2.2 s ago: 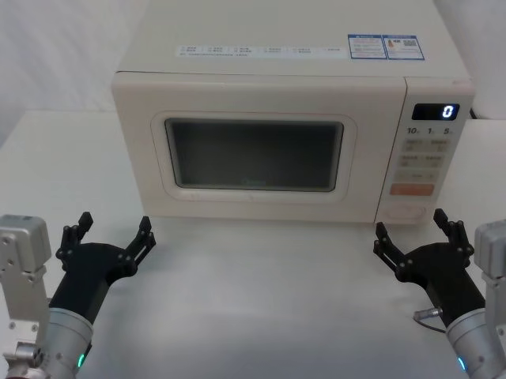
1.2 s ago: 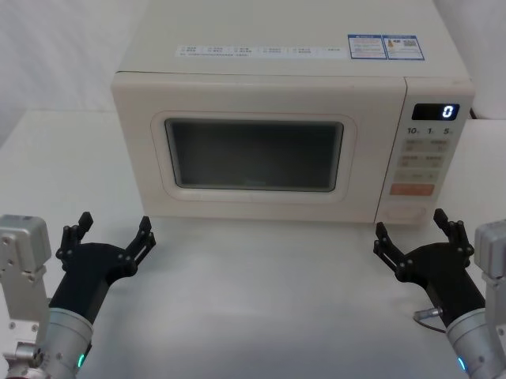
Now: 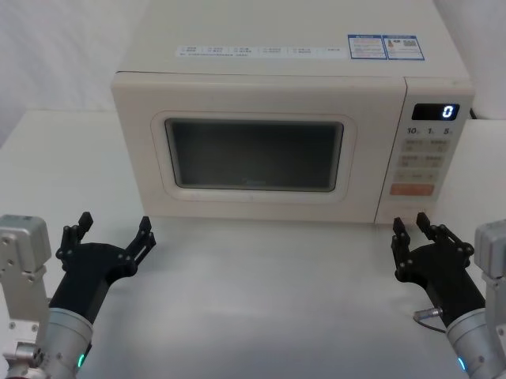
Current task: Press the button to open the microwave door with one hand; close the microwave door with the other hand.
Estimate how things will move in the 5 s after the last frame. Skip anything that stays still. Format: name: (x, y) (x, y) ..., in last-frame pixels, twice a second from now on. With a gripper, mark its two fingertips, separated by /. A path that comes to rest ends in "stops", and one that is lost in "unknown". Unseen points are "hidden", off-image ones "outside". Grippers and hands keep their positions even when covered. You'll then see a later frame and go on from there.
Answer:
right gripper: (398, 220)/(421, 215) (402, 220)/(419, 217) (407, 220)/(416, 219) (405, 220)/(412, 219) (397, 224)/(403, 223) (392, 227)/(398, 226) (395, 224)/(401, 223) (403, 219)/(408, 218) (405, 213)/(411, 212) (405, 209)/(410, 209) (401, 207)/(407, 207)

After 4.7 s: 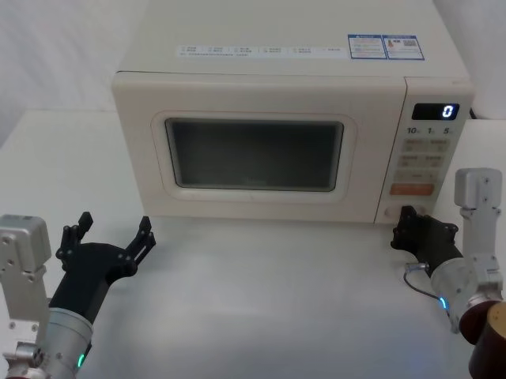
cream microwave door: (259, 150) (256, 153) (224, 208) (193, 216) (168, 223) stops
right gripper: (405, 208)/(410, 208) (399, 206)/(405, 206) (397, 205)/(402, 205) (406, 214)/(412, 214) (419, 218)/(425, 218) (445, 202)/(451, 202) (472, 186)/(478, 186) (484, 177)/(494, 176) (476, 177)/(496, 174) (470, 178)/(500, 174) (464, 179)/(503, 174)

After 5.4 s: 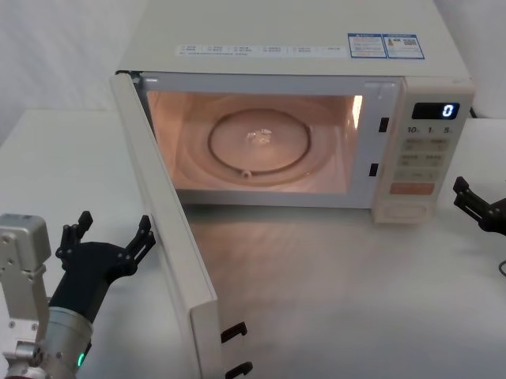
cream microwave door: (168, 223) (168, 223) (168, 223) (168, 223) (168, 223) (168, 223) (168, 223) (168, 223) (168, 223) (182, 219) (204, 212)
left gripper: (87, 214)/(145, 218) (87, 214)/(145, 218) (87, 214)/(145, 218) (93, 214)/(140, 217) (104, 215)/(127, 217) (110, 217)/(120, 218) (99, 221)/(106, 222) (46, 223)/(53, 225) (37, 220)/(43, 223) (89, 206)/(95, 210) (156, 186)/(162, 190)

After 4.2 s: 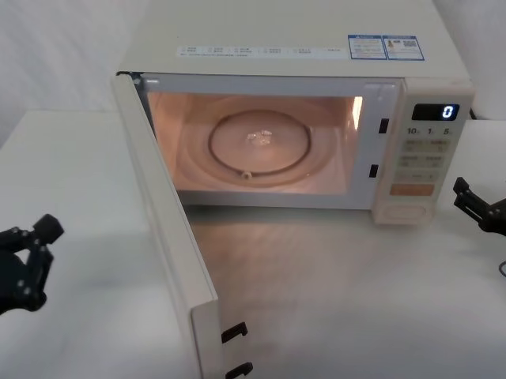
cream microwave door: (168, 223) (191, 216) (213, 209) (235, 202) (251, 185) (256, 174) (258, 167) (258, 162) (258, 157) (258, 153) (256, 149)
left gripper: (49, 218)/(55, 222) (116, 198)/(122, 202) (183, 177)/(189, 182) (250, 157)/(255, 162) (287, 144)/(293, 148) (317, 133)/(324, 137) (343, 127)/(349, 131) (355, 122)/(361, 126) (360, 115)/(365, 119) (364, 109)/(370, 113) (361, 104)/(367, 108)

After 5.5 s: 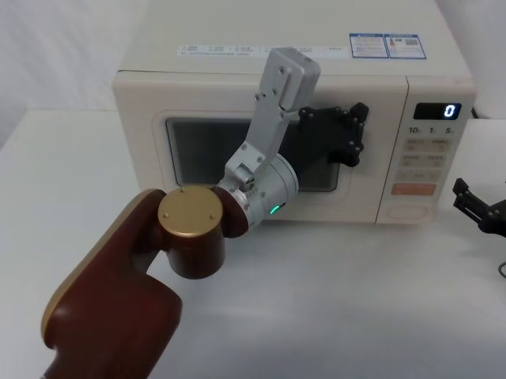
left gripper: (361, 105)/(366, 109) (375, 109)/(380, 113) (301, 133)/(307, 137) (162, 153)/(168, 155) (55, 186)/(61, 186) (42, 213)/(49, 214) (72, 218)/(78, 219) (83, 220)/(89, 221) (94, 221)/(100, 222) (93, 220)/(110, 223) (83, 218)/(120, 224)

